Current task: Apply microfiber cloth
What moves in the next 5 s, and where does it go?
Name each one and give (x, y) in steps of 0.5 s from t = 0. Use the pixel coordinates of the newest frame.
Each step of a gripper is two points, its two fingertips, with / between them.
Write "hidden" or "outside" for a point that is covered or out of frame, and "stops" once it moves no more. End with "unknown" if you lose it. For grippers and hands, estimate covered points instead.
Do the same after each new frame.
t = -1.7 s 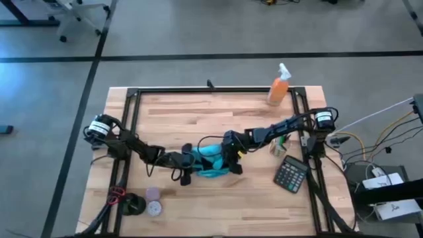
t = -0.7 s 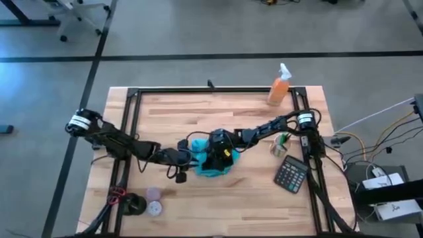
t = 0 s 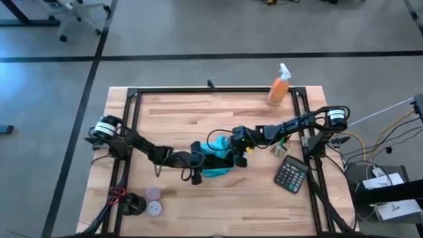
black smartphone: (217, 161) (216, 165) hidden hidden (215, 163) hidden hidden (211, 156) stops
left gripper: (213, 164)/(213, 157) (210, 166)/(212, 160) (210, 165)/(211, 159) (209, 163)/(211, 157) (209, 163)/(211, 157) (208, 161)/(210, 156) (201, 160)/(203, 154) (195, 159)/(196, 153) stops
right gripper: (225, 155)/(224, 151) (228, 163)/(227, 159) (224, 167)/(222, 163) (218, 170)/(217, 166) (216, 162)/(216, 158) (225, 172)/(223, 168) (219, 168)/(218, 165) (210, 162)/(209, 158) (205, 152)/(204, 148) (216, 139)/(216, 135) (225, 146)/(224, 140)

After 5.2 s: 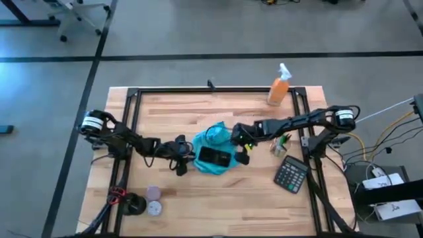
black smartphone: (214, 157) (214, 157) (214, 157) (214, 157) (215, 156) (216, 153) (217, 149) (217, 150) (216, 147) stops
left gripper: (196, 159)/(197, 153) (197, 161)/(198, 152) (197, 161)/(198, 151) (197, 162)/(198, 151) (197, 162)/(198, 150) (198, 160)/(198, 148) (202, 153)/(201, 142) (208, 153)/(207, 145) (209, 151)/(209, 145) (205, 150)/(206, 144) (203, 150)/(204, 144)
right gripper: (227, 149)/(227, 141) (214, 160)/(215, 151) (210, 161)/(211, 153) (210, 161)/(211, 153) (211, 160)/(212, 153) (219, 156)/(219, 150) (221, 153)/(221, 148) (221, 154)/(221, 148) (223, 152)/(223, 146) (227, 152)/(226, 143) (229, 154)/(229, 145)

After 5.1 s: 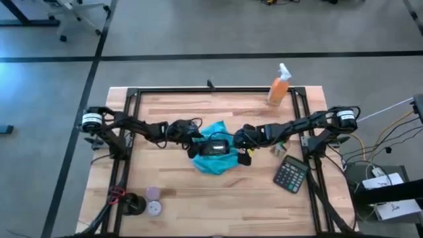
right gripper: (229, 154)/(229, 145) (224, 152)/(225, 147) (214, 147)/(215, 143) (214, 150)/(215, 146) (215, 154)/(216, 150) (214, 157)/(215, 153) (211, 144)/(211, 140) (207, 151)/(208, 147) (209, 149)/(211, 145) (211, 146)/(214, 144) (217, 154)/(220, 151)

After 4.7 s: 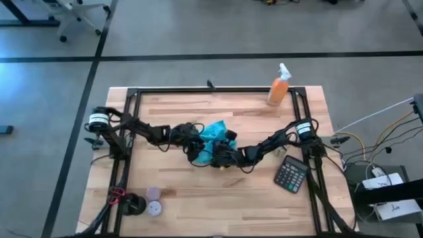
teal microfiber cloth: (214, 143) (215, 146) (215, 147) (216, 149) stops
right gripper: (212, 145)/(215, 143) (221, 160)/(223, 157) (224, 164)/(226, 160) (222, 155)/(222, 149) (217, 149)/(217, 142) (213, 149)/(213, 141) (213, 146)/(213, 140) (218, 141)/(218, 136) (218, 143)/(219, 139) (215, 150)/(216, 146) (215, 154)/(216, 150)

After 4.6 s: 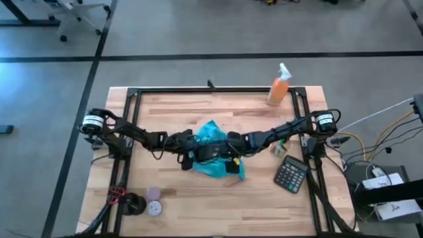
right gripper: (215, 151)/(215, 147) (215, 154)/(216, 151) (215, 158)/(216, 154) stops

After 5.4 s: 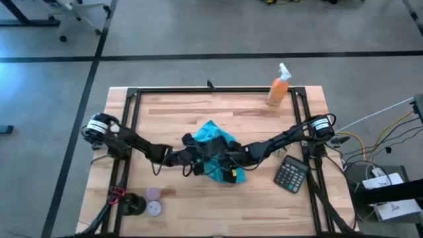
teal microfiber cloth: (217, 153) (217, 154) (217, 154) (217, 154) (217, 154) (217, 154) (217, 154) (217, 152) (217, 144) stops
black smartphone: (213, 147) (194, 142) (175, 137) (166, 140) (162, 146) (159, 149) (158, 151) (158, 151) (158, 151) (157, 152) (154, 154)
left gripper: (206, 155)/(204, 150) (188, 150)/(186, 145) (171, 144)/(169, 140) (163, 145)/(160, 141) (161, 150)/(158, 145) (165, 154)/(162, 147) (175, 156)/(173, 148) (193, 158)/(193, 149) (197, 148)/(193, 137) (182, 146)/(174, 136) (169, 151)/(161, 143)
right gripper: (217, 161)/(218, 157) (219, 161)/(220, 157) (221, 161)/(221, 157) (221, 161)/(222, 157) (221, 161)/(222, 157) (220, 159)/(220, 155) (215, 156)/(216, 152) (212, 148)/(213, 144) (212, 143)/(213, 139) (215, 151)/(216, 147) (217, 150)/(217, 146)

